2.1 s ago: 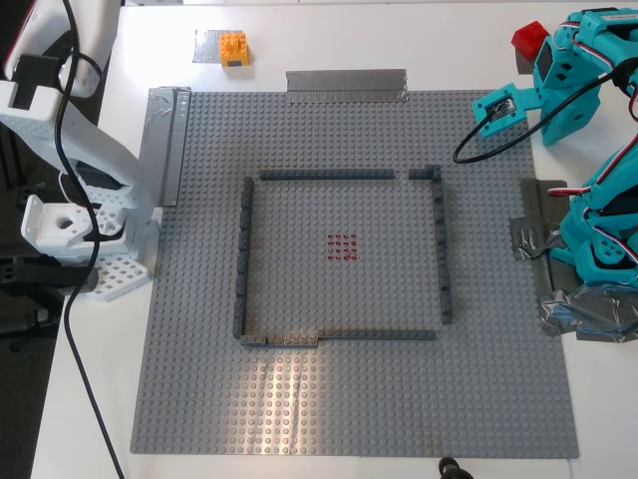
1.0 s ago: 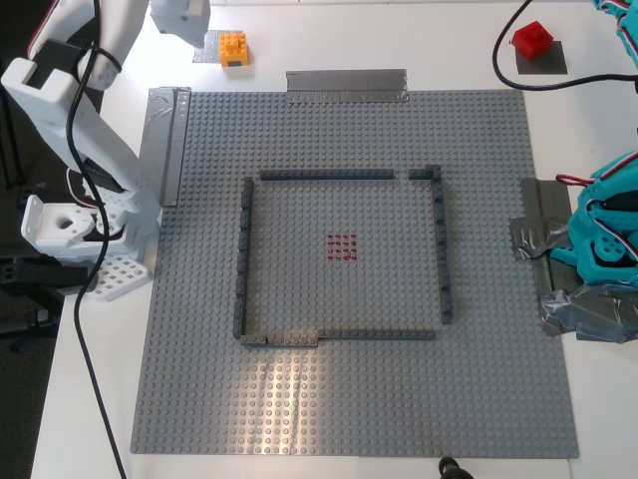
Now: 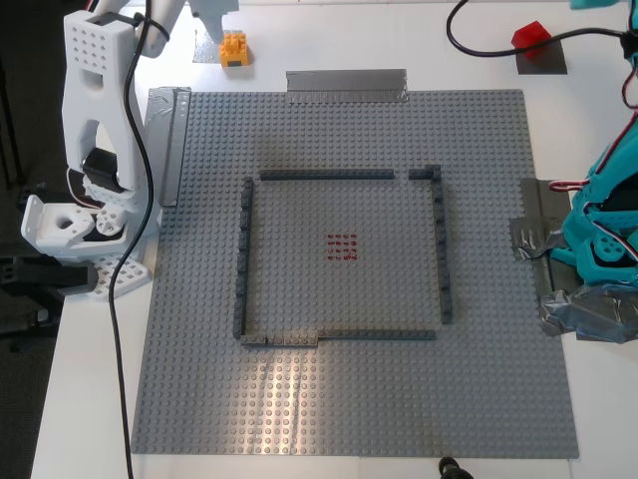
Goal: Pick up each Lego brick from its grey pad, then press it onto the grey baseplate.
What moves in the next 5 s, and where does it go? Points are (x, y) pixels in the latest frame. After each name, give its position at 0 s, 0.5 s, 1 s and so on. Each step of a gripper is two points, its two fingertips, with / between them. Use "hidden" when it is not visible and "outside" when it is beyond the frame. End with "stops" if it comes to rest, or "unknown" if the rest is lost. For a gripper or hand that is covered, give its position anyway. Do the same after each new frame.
orange Lego brick: (233, 49) (233, 49) (234, 48) (234, 48) (233, 52) (231, 52) (232, 52) (249, 111) (288, 193) (325, 234) (339, 239)
left gripper: (219, 43)/(223, 13) (232, 50)/(234, 18) (234, 49)/(234, 23) (235, 48)/(234, 28) (232, 51)/(232, 32) (230, 51)/(230, 32) (229, 52)/(236, 33) (239, 108)/(258, 95) (273, 187)/(300, 182) (309, 228)/(339, 226) (324, 235)/(352, 233)
right gripper: outside (558, 26)/(529, 2) (559, 32)/(526, 10) (560, 38)/(522, 18) (557, 35)/(521, 19) (552, 34)/(518, 19) (541, 37)/(514, 19) (542, 38)/(515, 19) (546, 41)/(518, 22) stops

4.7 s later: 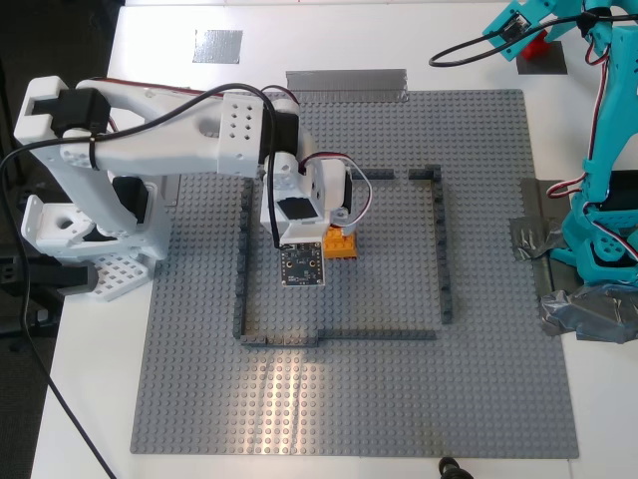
red Lego brick: (532, 40) (532, 40) (536, 43) (536, 47) (529, 51) hidden (450, 161) (424, 204) (411, 225) (401, 231) (393, 234)
left gripper: (324, 235)/(353, 233) (324, 236)/(352, 234) (325, 237)/(352, 234) (325, 238)/(356, 234) (324, 237)/(367, 234) (320, 233)/(373, 227) (292, 206)/(350, 195) (228, 135)/(268, 110) (179, 97)/(203, 82) (167, 55)/(179, 48) (171, 44)/(178, 39)
right gripper: (547, 42)/(519, 23) (546, 37)/(518, 23) (547, 41)/(523, 27) (546, 45)/(525, 32) (530, 62)/(507, 49) (502, 109)/(476, 97) (466, 158)/(440, 151) (440, 201)/(412, 195) (427, 221)/(400, 216) (417, 227)/(389, 223) (408, 230)/(380, 226)

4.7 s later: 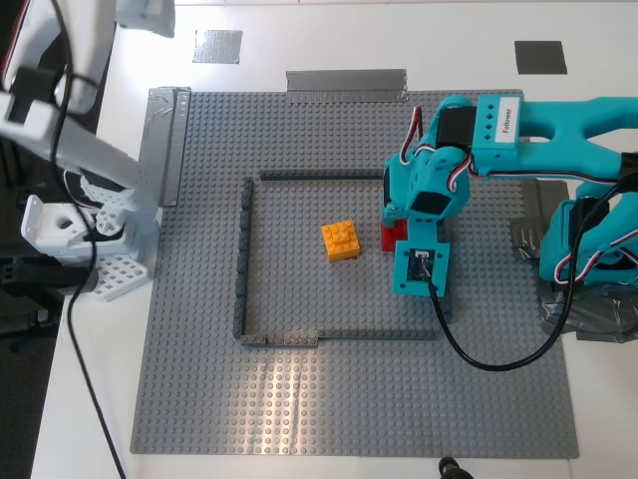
red Lego brick: (398, 233) (390, 235) (382, 237) (381, 245) (373, 243) stops
left gripper: (165, 36)/(172, 32) (175, 49)/(181, 43) (184, 62)/(189, 54) (205, 42)/(209, 34) (196, 40)/(200, 32) (193, 38)/(197, 30) (191, 39)/(195, 31) (190, 42)/(194, 34) (190, 44)/(194, 36) stops
right gripper: (413, 229)/(385, 225) (405, 231)/(377, 227) (397, 233)/(369, 229) (396, 241)/(368, 237) (388, 239)/(360, 235) (388, 239)/(360, 235) (388, 239)/(359, 234) (389, 239)/(358, 234) (391, 239)/(357, 234) (420, 194)/(386, 184) (521, 105)/(493, 87)

